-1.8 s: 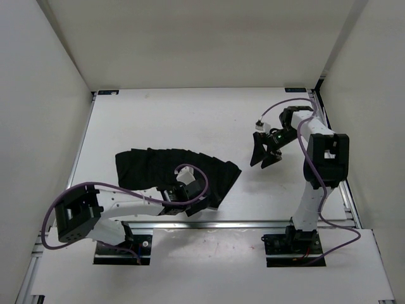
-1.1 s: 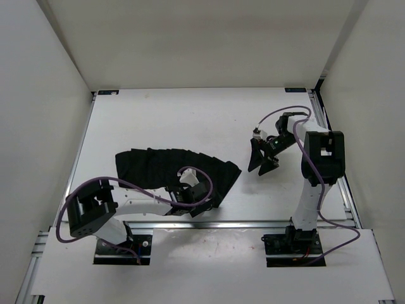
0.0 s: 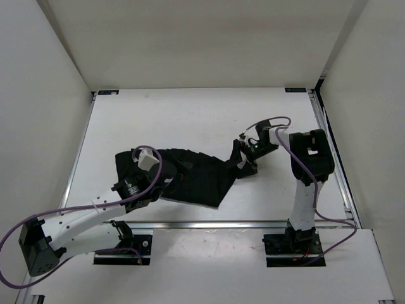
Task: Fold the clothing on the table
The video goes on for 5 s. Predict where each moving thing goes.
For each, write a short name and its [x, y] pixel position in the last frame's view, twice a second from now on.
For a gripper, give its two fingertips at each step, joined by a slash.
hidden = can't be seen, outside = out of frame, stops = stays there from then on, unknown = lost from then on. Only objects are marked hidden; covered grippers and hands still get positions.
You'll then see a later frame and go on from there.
black pleated skirt: [177, 175] [177, 175] [187, 171] [199, 167] [204, 165] [195, 167] [190, 166] [187, 165] [185, 167] stops
robot's left gripper: [178, 180]/[191, 164] [171, 182]/[183, 166] [163, 179]/[175, 163] [144, 176]/[155, 160] [142, 183]/[153, 168] [145, 192]/[156, 177] [147, 193]/[157, 179] [148, 196]/[158, 182] [151, 197]/[159, 182] [168, 191]/[173, 175] [177, 185]/[186, 169]
robot's right gripper: [226, 169]/[237, 177] [228, 174]/[228, 174] [243, 164]/[243, 164] [261, 156]/[261, 156] [232, 149]/[232, 149] [216, 136]/[216, 136] [192, 144]/[192, 144] [172, 145]/[172, 145] [175, 157]/[185, 150] [208, 154]/[220, 150] [230, 148]/[242, 147]

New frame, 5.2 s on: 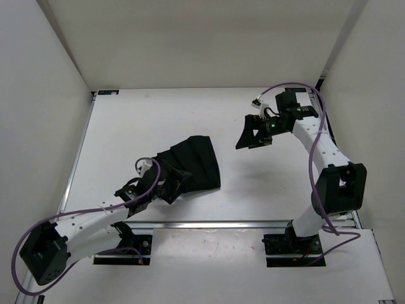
black pleated skirt: [186, 168] [186, 168] [186, 168] [186, 168] [186, 168] [185, 167] [181, 164] [173, 162] [161, 164] [148, 165] [144, 173]
robot's left gripper: [182, 190]/[190, 174] [185, 192]/[196, 176] [186, 194]/[197, 178] [184, 196]/[194, 179] [189, 190]/[197, 176] [191, 179]/[191, 179] [192, 162]/[193, 162] [187, 155]/[187, 155] [174, 149]/[174, 149] [152, 148]/[152, 148] [119, 172]/[119, 171]
robot's right gripper: [236, 147]/[247, 147] [246, 148]/[258, 150] [250, 148]/[262, 150] stops

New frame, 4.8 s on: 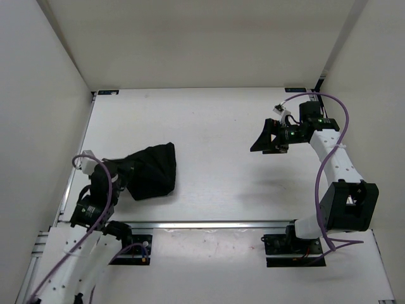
black pleated skirt: [144, 172] [143, 174] [148, 173] [154, 166] [157, 163] [158, 163] [159, 163] [159, 161] [161, 163] [162, 162] [165, 162]
robot's left gripper: [131, 161]/[131, 161] [127, 175]/[127, 175] [143, 161]/[143, 161] [170, 144]/[171, 144] [173, 142]/[173, 142] [180, 140]/[180, 140] [179, 139]/[179, 139] [180, 142]/[180, 142] [180, 146]/[180, 146] [186, 146]/[186, 146] [183, 140]/[186, 136]
robot's right gripper: [251, 149]/[262, 152] [250, 150]/[261, 152] [250, 150]/[261, 153] [252, 152]/[263, 155] [232, 164]/[243, 157] [209, 152]/[221, 140] [190, 152]/[199, 136] [189, 156]/[194, 140] [182, 163]/[186, 147] [179, 157]/[184, 142] [182, 147]/[182, 147]

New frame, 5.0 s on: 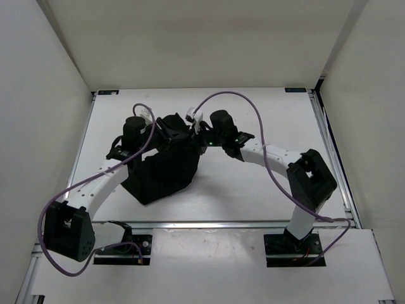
black pleated skirt: [165, 162] [189, 158] [195, 161] [197, 161] [198, 162] [200, 162] [203, 163] [206, 165] [208, 167] stops
robot's left gripper: [183, 141]/[187, 135] [173, 163]/[181, 150] [172, 164]/[185, 151] [171, 167]/[188, 160] [169, 170]/[187, 164] [176, 159]/[191, 153] [185, 164]/[189, 163] [177, 165]/[177, 165] [160, 178]/[176, 168] [182, 163]/[197, 154] [185, 181]/[196, 173]
robot's right gripper: [184, 147]/[184, 146] [214, 134]/[214, 134] [229, 144]/[229, 144] [234, 143]/[234, 143] [236, 147]/[236, 147] [239, 149]/[239, 149] [241, 147]/[242, 147] [246, 149]/[246, 149] [247, 152]/[247, 152] stops

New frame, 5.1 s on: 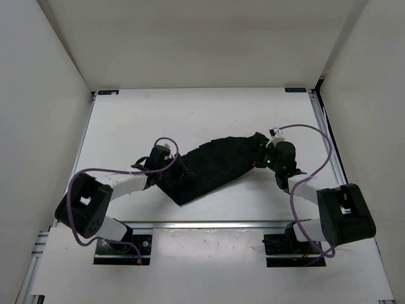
black pleated skirt: [209, 168] [208, 167] [205, 167] [202, 167] [202, 167] [204, 167] [205, 167] [209, 168] [207, 169] [202, 172] [195, 175]
robot's left gripper: [184, 183]/[195, 175] [172, 181]/[182, 171] [172, 182]/[183, 173] [171, 173]/[180, 163] [204, 170]/[210, 163] [216, 170]/[216, 170] [214, 171]/[214, 171] [220, 175]/[220, 175] [190, 154]/[190, 154] [174, 177]/[174, 177] [167, 199]/[167, 199]
robot's right gripper: [248, 154]/[248, 154] [241, 150]/[242, 150] [233, 154]/[233, 154] [222, 148]/[222, 148] [223, 149]/[223, 149] [226, 148]/[227, 147] [226, 147]/[227, 147] [224, 148]/[225, 148] [223, 149]/[224, 148] [211, 160]/[211, 159] [201, 167]/[202, 167]

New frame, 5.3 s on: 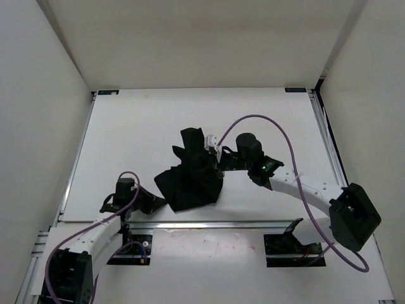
black pleated skirt: [192, 176] [189, 184] [189, 184] [189, 184] [189, 184] [189, 184] [189, 184] [189, 183] [189, 182] [187, 179] [185, 177]
robot's left gripper: [166, 201]/[166, 201] [167, 199]/[167, 199] [167, 187]/[167, 187] [170, 195]/[170, 195] [174, 202]/[174, 202] [172, 202]/[172, 202] [172, 205]/[172, 205] [172, 207]/[172, 207] [180, 203]/[180, 203] stops
robot's right gripper: [195, 170]/[195, 169] [188, 194]/[187, 176] [184, 178]/[185, 155] [196, 198]/[195, 177] [194, 203]/[194, 184] [184, 192]/[184, 175] [184, 200]/[183, 180] [184, 195]/[184, 189] [181, 183]/[181, 183] [181, 173]/[181, 173] [185, 170]/[185, 170]

